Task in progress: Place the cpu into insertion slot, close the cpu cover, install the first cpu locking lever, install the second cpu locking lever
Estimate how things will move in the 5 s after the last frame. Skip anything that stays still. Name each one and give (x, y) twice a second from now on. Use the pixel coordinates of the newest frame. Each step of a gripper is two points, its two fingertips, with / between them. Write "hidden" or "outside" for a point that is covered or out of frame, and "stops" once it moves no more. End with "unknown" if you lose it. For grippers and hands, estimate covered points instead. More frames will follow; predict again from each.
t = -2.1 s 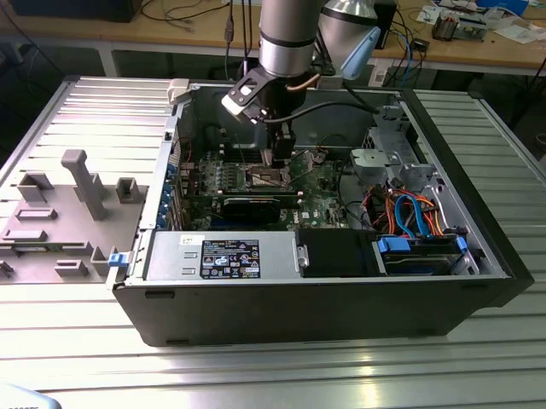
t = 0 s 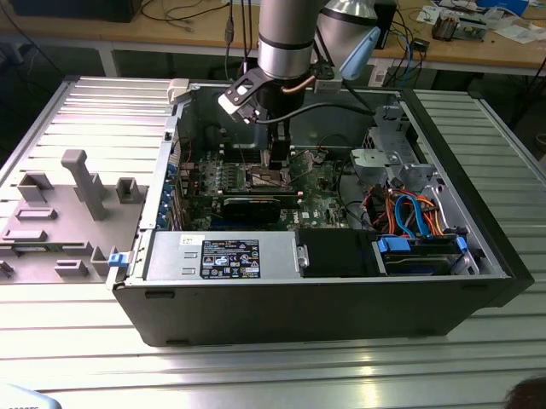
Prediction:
square silver CPU chip: (272, 158) (271, 159) (270, 161) (267, 167) (266, 171) stops
gripper: (274, 169)/(272, 153) (273, 169)/(271, 153) (272, 170)/(270, 154) (270, 171)/(268, 155) (266, 181)/(264, 165) stops

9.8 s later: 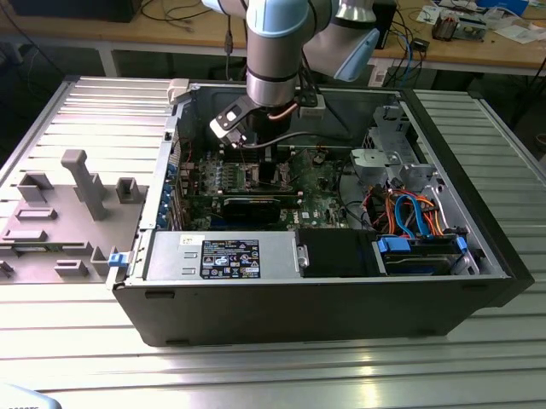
gripper: (264, 186)/(264, 168) (264, 187)/(264, 168) (264, 185)/(264, 167) (264, 183)/(264, 165) (265, 181)/(264, 163) (265, 181)/(264, 162) (265, 178)/(264, 166) (264, 172)/(264, 171) (266, 171)/(266, 171) (266, 166)/(266, 166) (267, 160)/(267, 159)

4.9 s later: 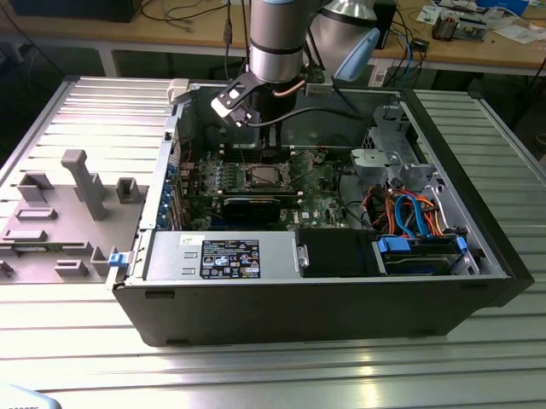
gripper: (267, 161)/(267, 161) (267, 153)/(267, 153) (268, 151)/(268, 151) (268, 151)/(268, 151) (268, 151)/(268, 151) (270, 151)/(270, 151) (273, 151)/(273, 151) (276, 151)/(276, 151) (280, 151)/(280, 151) (283, 151)/(283, 151) (286, 151)/(286, 151)

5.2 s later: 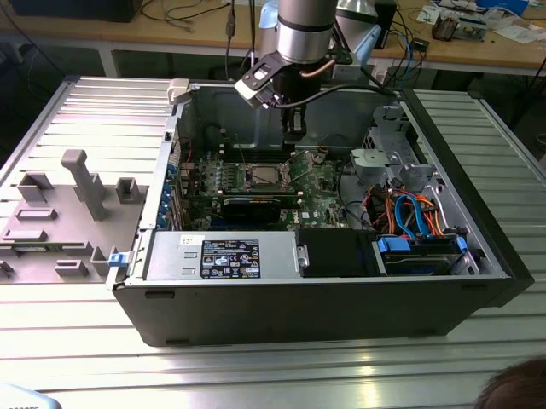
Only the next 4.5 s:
gripper: (287, 152)/(287, 151) (292, 152)/(292, 152) (300, 152)/(300, 152) (304, 152)/(304, 152) (306, 152)/(306, 152) (309, 152)/(309, 152) (315, 152)/(315, 152) (321, 152)/(321, 152) (323, 154)/(323, 154) (322, 157)/(322, 157)

